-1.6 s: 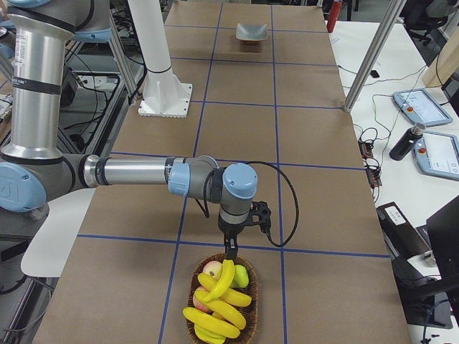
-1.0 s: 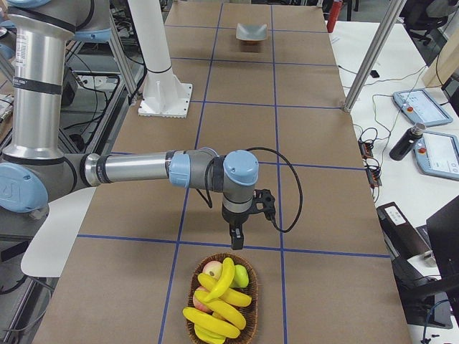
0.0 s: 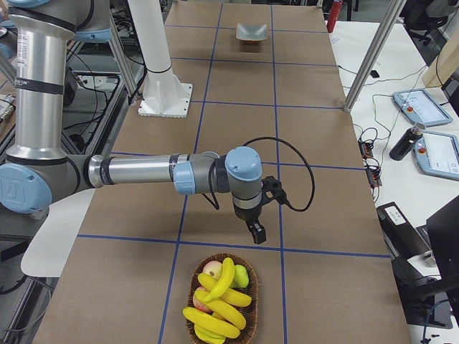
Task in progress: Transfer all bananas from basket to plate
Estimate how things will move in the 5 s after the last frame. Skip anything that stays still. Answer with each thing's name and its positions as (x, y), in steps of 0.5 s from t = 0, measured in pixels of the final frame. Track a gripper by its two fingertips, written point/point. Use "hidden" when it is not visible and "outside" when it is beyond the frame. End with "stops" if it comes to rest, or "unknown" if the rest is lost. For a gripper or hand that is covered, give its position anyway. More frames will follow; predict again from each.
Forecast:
yellow banana: (222, 280) (221, 283) (220, 285) (221, 284) (222, 282) (227, 270) (242, 235) (257, 200) (268, 164) (271, 127) (275, 89)
curved yellow banana: (224, 292) (224, 292) (224, 292) (228, 293) (233, 295) (238, 296) (244, 294) (249, 291) (252, 290) stops
robot's left gripper: outside outside outside outside outside outside outside outside outside (275, 0)/(269, 4) (275, 16)/(273, 16)
robot's right gripper: (245, 217)/(258, 239) (238, 242)/(253, 266) (228, 259)/(243, 284) (221, 266)/(235, 289) (223, 276)/(230, 287) (232, 265)/(239, 275) (244, 238)/(250, 249) (265, 202)/(270, 212) (277, 155)/(280, 164) (281, 116)/(282, 124) (276, 85)/(276, 93)

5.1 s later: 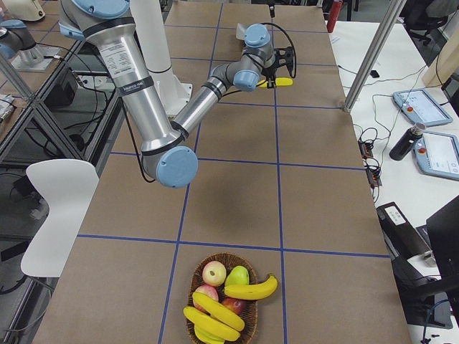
yellow banana: (275, 82) (270, 65) (267, 54) (264, 49) (261, 46) (260, 44) (260, 44) (258, 38) (256, 33) (253, 28) (251, 27)
robot's left gripper: (273, 19)/(272, 17) (263, 31)/(269, 26) (256, 47)/(266, 40) (261, 46)/(274, 36) (265, 50)/(278, 41) (269, 50)/(275, 46) (269, 50)/(275, 47) (267, 50)/(272, 47) (264, 41)/(268, 40) (260, 30)/(262, 31) (257, 30)/(258, 32)
robot's right gripper: (274, 80)/(275, 88) (266, 59)/(266, 67) (262, 51)/(263, 59) (258, 46)/(258, 54) (255, 44)/(255, 51) (255, 43)/(255, 51) (254, 40)/(255, 52) (260, 52)/(261, 71) (268, 82)/(270, 98) (268, 117)/(273, 133) (265, 144)/(275, 161)

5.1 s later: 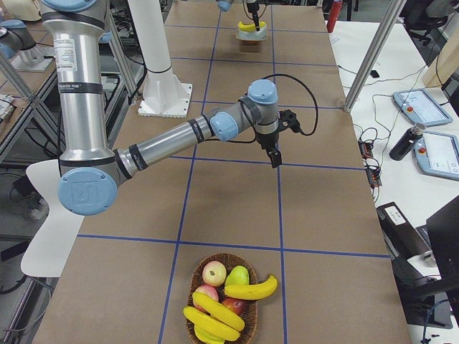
curved yellow banana: (252, 290) (252, 290) (252, 290) (252, 290) (252, 290) (252, 290) (253, 290) (253, 290) (253, 291) (255, 290) (261, 283)
robot's left gripper: (257, 30)/(257, 33) (258, 27)/(258, 32) (261, 18)/(260, 23) stops
robot's right gripper: (265, 148)/(275, 165) (266, 164)/(278, 182) (264, 185)/(277, 205) (258, 223)/(273, 245) (264, 252)/(279, 274) (259, 271)/(275, 295) (256, 278)/(270, 302) (254, 279)/(266, 303) (253, 279)/(264, 302) (256, 286)/(262, 297) (267, 279)/(273, 290)

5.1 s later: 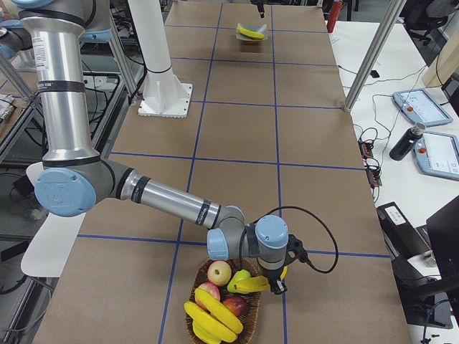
curved yellow banana: (263, 282) (271, 224) (280, 167) (285, 119) (281, 97) (277, 76) (274, 67) (271, 61) (268, 55) (266, 53) (264, 52)
robot's left gripper: (262, 15)/(262, 20) (266, 15)/(265, 19) (272, 25)/(270, 26) (273, 35)/(274, 32) (267, 45)/(269, 41) (252, 52)/(253, 46) (246, 53)/(247, 47) (244, 53)/(245, 46) (240, 54)/(240, 47) stops
robot's right gripper: (269, 275)/(276, 286) (284, 230)/(289, 241) (288, 166)/(291, 175) (286, 115)/(288, 123) (277, 80)/(276, 88) (275, 72)/(272, 80) (271, 65)/(268, 73) (266, 59)/(263, 67) (263, 55)/(261, 63) stops

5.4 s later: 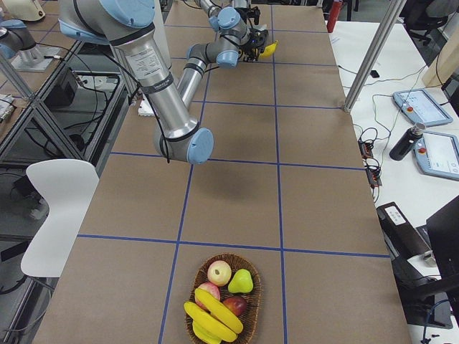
curved yellow banana: (263, 52) (261, 52) (259, 54) (256, 60) (255, 57) (255, 42) (256, 27) (257, 21) (258, 18) (256, 21) (251, 28)
robot's left gripper: (238, 55)/(238, 51) (238, 55)/(238, 51) (238, 55)/(238, 52) (240, 56)/(240, 53) (243, 48)/(243, 45) (247, 31)/(247, 29) (245, 20)/(245, 19) (246, 19)/(245, 19) (249, 16)/(248, 17) stops
robot's right gripper: (259, 52)/(256, 60) (256, 53)/(254, 61) (255, 52)/(253, 61) (257, 43)/(254, 62) (267, 54)/(264, 73) (277, 70)/(274, 89) (280, 95)/(279, 114) (280, 115)/(280, 134) (281, 117)/(281, 136) (281, 117)/(281, 136) (280, 121)/(281, 140)

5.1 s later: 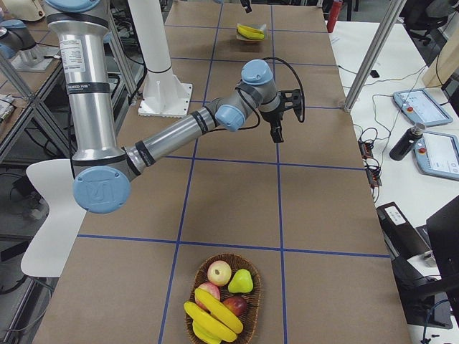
long yellow banana: (209, 322) (209, 322) (209, 322) (209, 322) (209, 322) (210, 322) (210, 321) (211, 320) (224, 304) (247, 276) (271, 249)
robot's right gripper: (280, 124)/(281, 144) (271, 174)/(277, 195) (246, 242)/(253, 269) (218, 276)/(221, 306) (216, 285)/(213, 316) (215, 289)/(211, 319) (212, 293)/(209, 317) (212, 292)/(210, 314) (216, 295)/(215, 309) (237, 275)/(238, 288) (263, 240)/(265, 252)

